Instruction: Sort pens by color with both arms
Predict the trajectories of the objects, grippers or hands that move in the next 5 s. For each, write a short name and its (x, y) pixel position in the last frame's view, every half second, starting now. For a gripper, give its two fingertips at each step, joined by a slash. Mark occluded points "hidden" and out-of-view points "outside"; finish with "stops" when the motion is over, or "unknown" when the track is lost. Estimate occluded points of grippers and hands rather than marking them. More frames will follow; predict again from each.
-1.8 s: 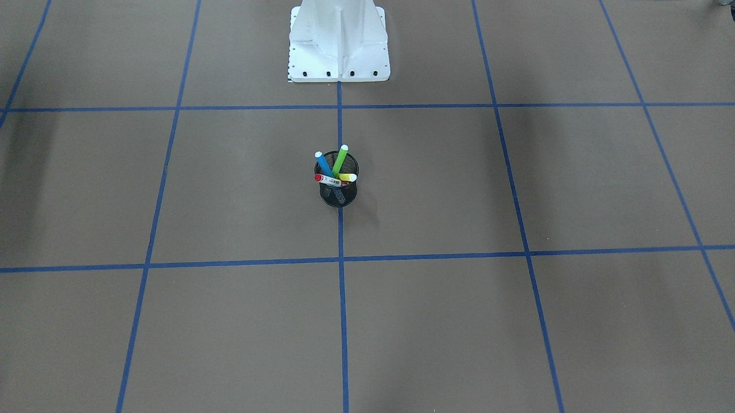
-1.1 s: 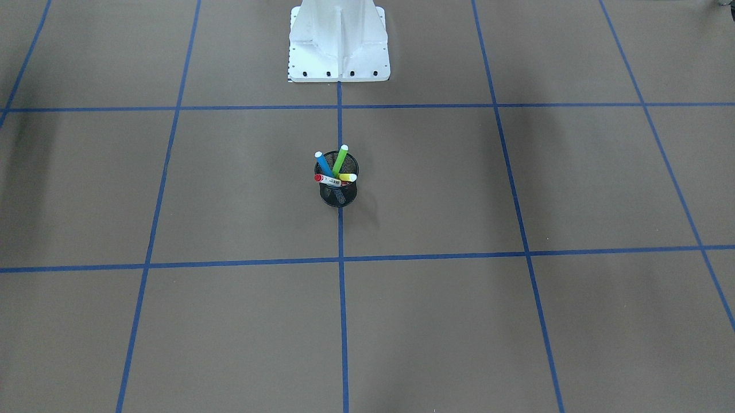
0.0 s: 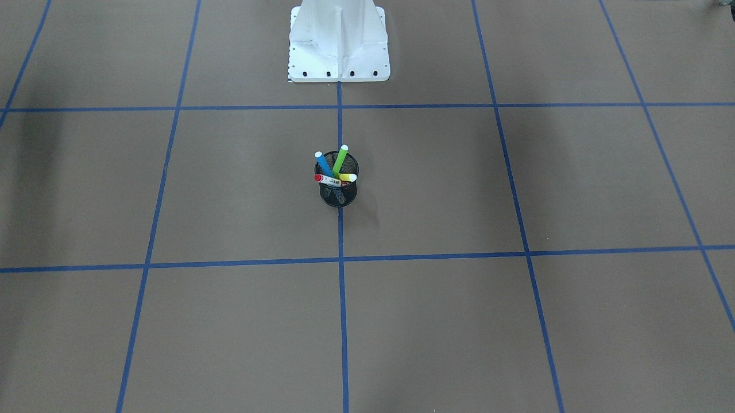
robot's left gripper: outside outside outside/(701, 181) (681, 211)/(632, 199) (658, 213)/(610, 203) stops
robot's right gripper: outside outside (69, 195)/(13, 209) (174, 178)/(125, 181) (238, 153)/(190, 153) (293, 143)/(247, 146) (318, 140)/(276, 146) (324, 144)/(300, 149) (334, 152)/(311, 157) stops

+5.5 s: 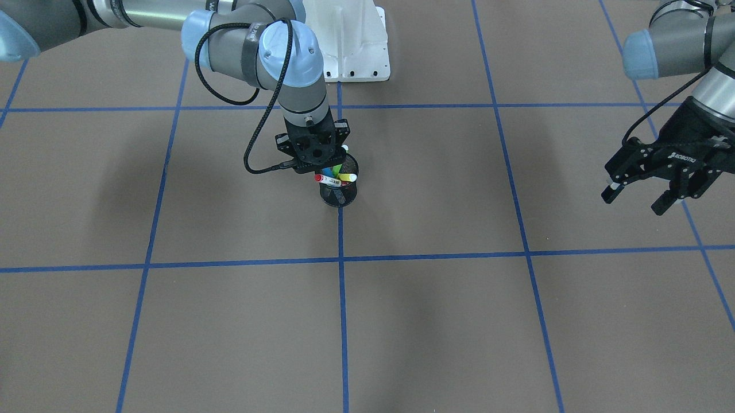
blue marker: (330, 176) (331, 169) (332, 162) (329, 160) (305, 180) (282, 200) (271, 271) (267, 323) (281, 315) stops
robot's left gripper: (654, 212)/(606, 201) (654, 212)/(606, 201) (654, 212)/(606, 201) (653, 212)/(606, 201) (653, 212)/(606, 201) (652, 211)/(605, 200) (651, 212)/(604, 201) (647, 214)/(600, 203) (647, 215)/(599, 204) (645, 215)/(597, 203) (610, 219)/(559, 212)
robot's right gripper: (328, 154)/(312, 158) (326, 155)/(314, 158) (328, 152)/(320, 155) (326, 126)/(317, 129) (306, 121)/(297, 123) (281, 173)/(271, 174) (275, 269)/(265, 268) (274, 298)/(265, 296) (292, 283)/(283, 282) (304, 281)/(266, 279) (248, 303)/(195, 304)

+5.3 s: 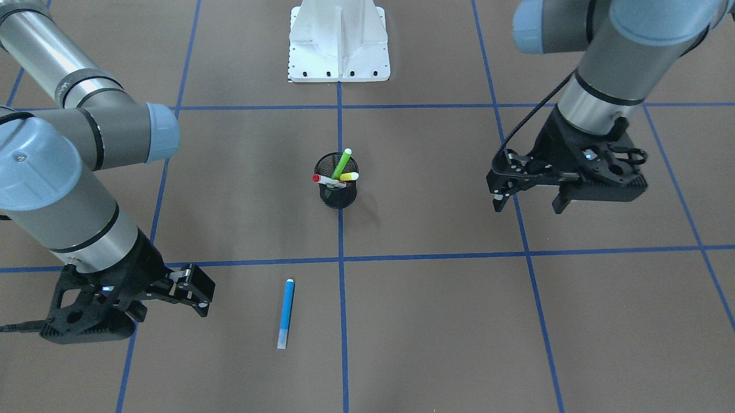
robot's left gripper: (553, 211)/(498, 209) (467, 214)/(409, 220) (387, 206)/(335, 220) (354, 173)/(309, 185) (349, 160)/(308, 171) (348, 161)/(308, 172) (347, 166)/(309, 176) (341, 173)/(309, 180) (331, 177)/(316, 179) (334, 178)/(314, 182) (336, 180)/(312, 184)
robot's right gripper: (205, 311)/(149, 316) (146, 317)/(85, 327) (100, 313)/(37, 328) (89, 301)/(26, 318) (86, 296)/(23, 314) (85, 294)/(22, 311) (86, 294)/(23, 311) (88, 294)/(25, 311) stops

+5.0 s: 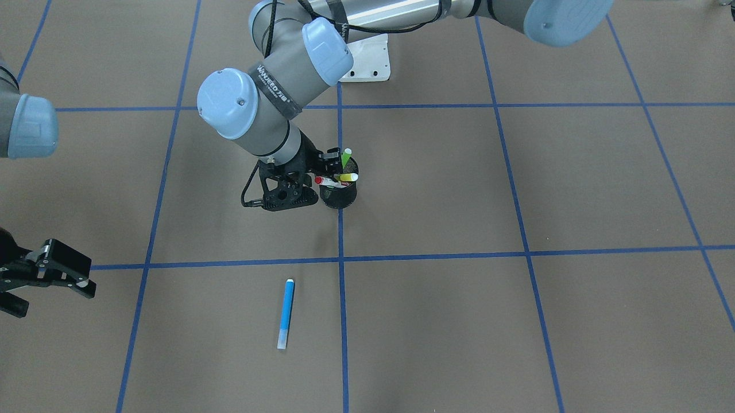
red and white marker: (333, 184) (331, 182) (328, 180) (323, 172) (315, 159) (308, 184) (302, 219) (309, 279) (318, 336) (323, 343) (326, 337)
green marker: (338, 172) hidden hidden hidden (318, 174) (325, 173) (334, 172) hidden hidden hidden hidden
yellow marker: (340, 178) hidden hidden hidden (322, 173) (327, 171) (333, 169) hidden hidden hidden hidden
robot's left gripper: (336, 180)/(312, 184) (334, 182)/(315, 186) (328, 182)/(319, 184) (318, 173)/(310, 174) (305, 152)/(296, 153) (308, 146)/(297, 146) (307, 199)/(296, 198) (308, 280)/(297, 279) (326, 320)/(315, 320) stops

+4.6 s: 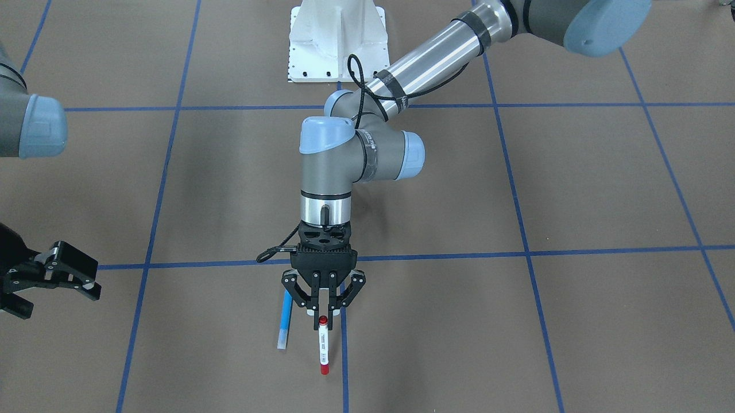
red and white marker: (324, 345) (327, 334) (331, 324) stops
robot's left gripper: (329, 328)/(318, 328) (327, 323)/(310, 322) (333, 311)/(290, 308) (322, 289)/(270, 284) (325, 236)/(272, 232) (370, 191)/(317, 188) (449, 176)/(396, 168) (497, 173)/(444, 160) (572, 185)/(515, 166) (632, 190)/(570, 169) (643, 189)/(579, 168)
robot's right gripper: (96, 295)/(34, 312) (96, 295)/(34, 312) (96, 296)/(33, 312) (97, 295)/(34, 312) (102, 285)/(39, 301) (131, 252)/(64, 267) (215, 222)/(150, 239) (287, 184)/(227, 195) (341, 176)/(288, 171) (357, 167)/(311, 155) (365, 177)/(328, 166)

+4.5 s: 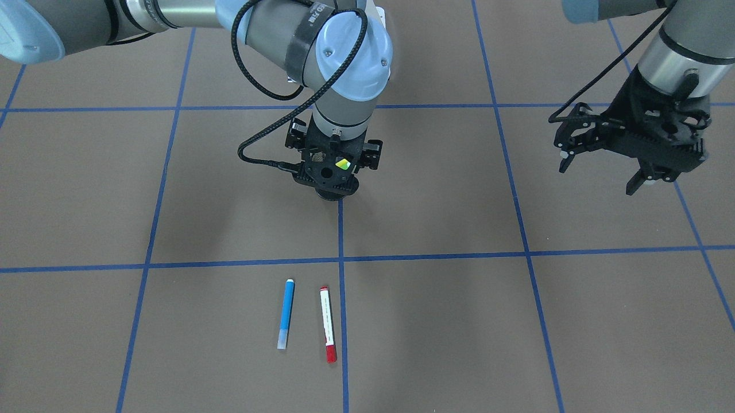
green marker: (335, 173) (335, 173) (335, 173) (335, 173) (335, 173) (335, 173) (335, 172) (337, 162) (343, 173) (350, 192) (356, 210)
robot's left gripper: (631, 190)/(569, 169) (643, 189)/(579, 168) (643, 188)/(579, 167) (643, 184)/(579, 163) (644, 182)/(580, 160) (643, 180)/(579, 159) (643, 179)/(578, 158) (641, 178)/(577, 157) (640, 179)/(577, 157) (634, 177)/(573, 155) (634, 178)/(573, 156)
robot's right gripper: (357, 167)/(310, 155) (365, 177)/(327, 166) (362, 170)/(339, 162) (358, 169)/(342, 163) (356, 169)/(343, 164) (353, 169)/(345, 166) (350, 168)/(342, 165) (345, 158)/(337, 155) (345, 150)/(336, 147) (348, 150)/(339, 148) (370, 192)/(360, 192)

